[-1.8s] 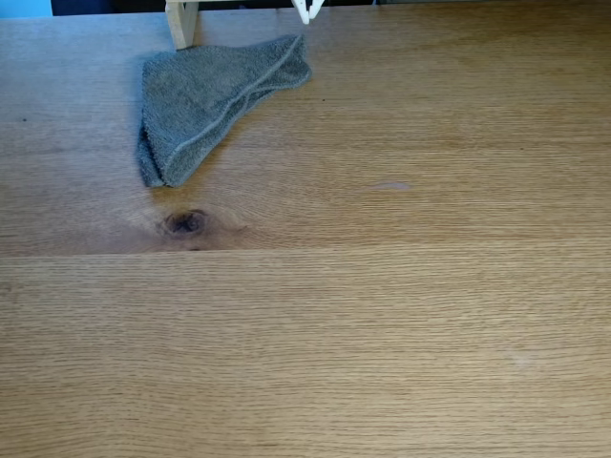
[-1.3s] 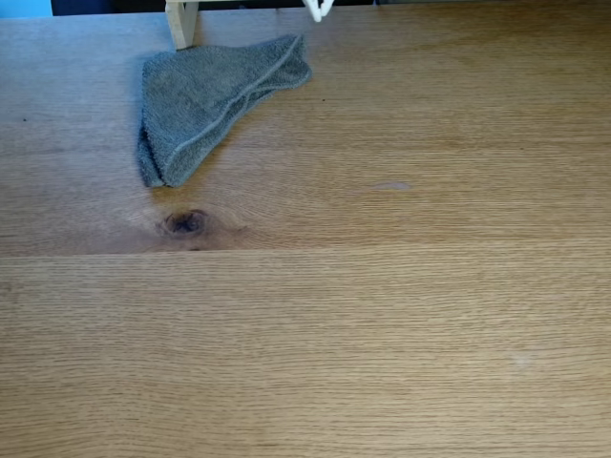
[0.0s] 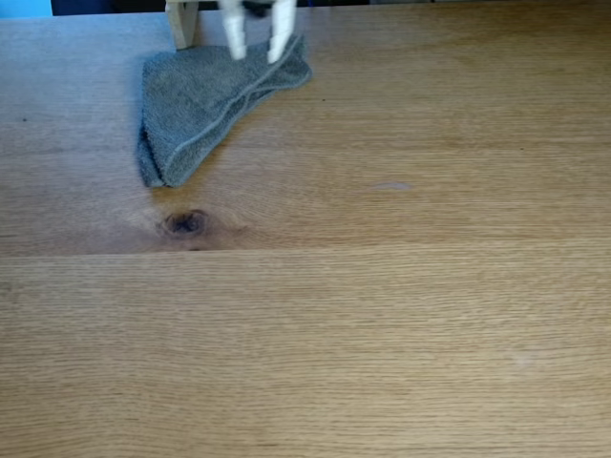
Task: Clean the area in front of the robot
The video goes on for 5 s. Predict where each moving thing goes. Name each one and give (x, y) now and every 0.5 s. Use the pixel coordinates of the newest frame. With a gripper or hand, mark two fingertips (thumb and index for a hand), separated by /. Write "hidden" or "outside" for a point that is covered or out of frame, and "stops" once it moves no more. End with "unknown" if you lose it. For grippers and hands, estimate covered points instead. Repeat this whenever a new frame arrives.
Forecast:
grey cloth: (206, 97) (206, 97) (206, 97) (206, 97) (206, 97) (206, 97) (206, 97) (204, 100) (199, 108) (194, 115) (288, 93)
white robot gripper: (239, 58)/(272, 62) (212, 67)/(239, 70) (185, 77)/(206, 78) (174, 79)/(188, 79) (221, 57)/(231, 53) (220, 50)/(235, 49) (162, 64)/(213, 70) (147, 76)/(223, 82) (159, 94)/(207, 97) (172, 113)/(191, 113) (259, 87)/(281, 83)
human hand: outside outside outside (546, 3)/(535, 12) outside outside outside (554, 6)/(544, 10) (554, 17)/(545, 27) (554, 29)/(546, 44) outside

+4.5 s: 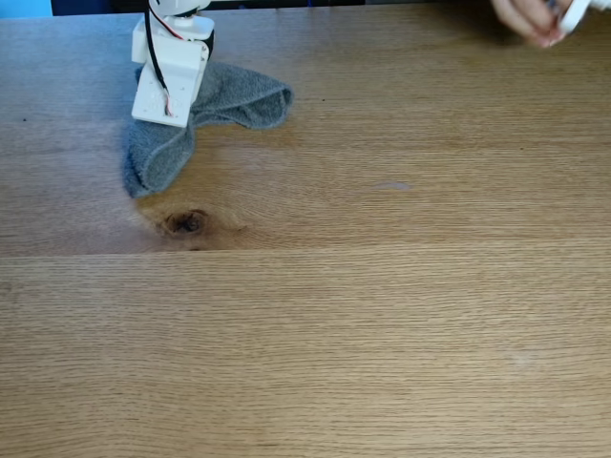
grey cloth: (194, 115) (288, 93) (382, 71) (408, 108) (416, 159) (425, 196) (436, 177) (432, 180) (376, 214) (337, 184) (312, 204)
white robot gripper: (172, 113)/(191, 113) (259, 87)/(281, 83) (347, 61)/(371, 54) (370, 99)/(394, 90) (376, 153)/(399, 143) (384, 193)/(406, 183) (398, 177)/(419, 167) (394, 180)/(415, 170) (334, 207)/(356, 200) (297, 178)/(320, 174) (271, 197)/(295, 195)
human hand: (554, 29)/(546, 44) outside outside outside outside outside outside outside (598, 88)/(609, 109) outside outside

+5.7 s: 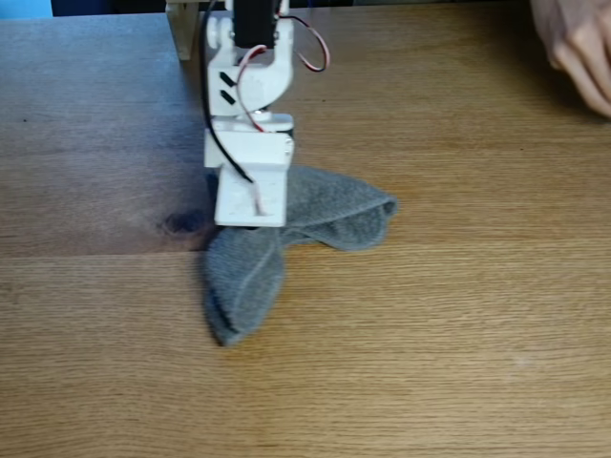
grey cloth: (278, 234) (305, 174) (333, 114) (177, 73) (172, 77) (177, 99) (180, 113) stops
white robot gripper: (235, 224)/(260, 224) (263, 156)/(288, 153) (290, 88)/(317, 82) (145, 50)/(165, 52) (142, 60)/(161, 62) (164, 65)/(188, 69) (228, 61)/(247, 62) (307, 37)/(314, 31) (296, 30)/(303, 24) (304, 25)/(310, 19) (308, 24)/(314, 18)

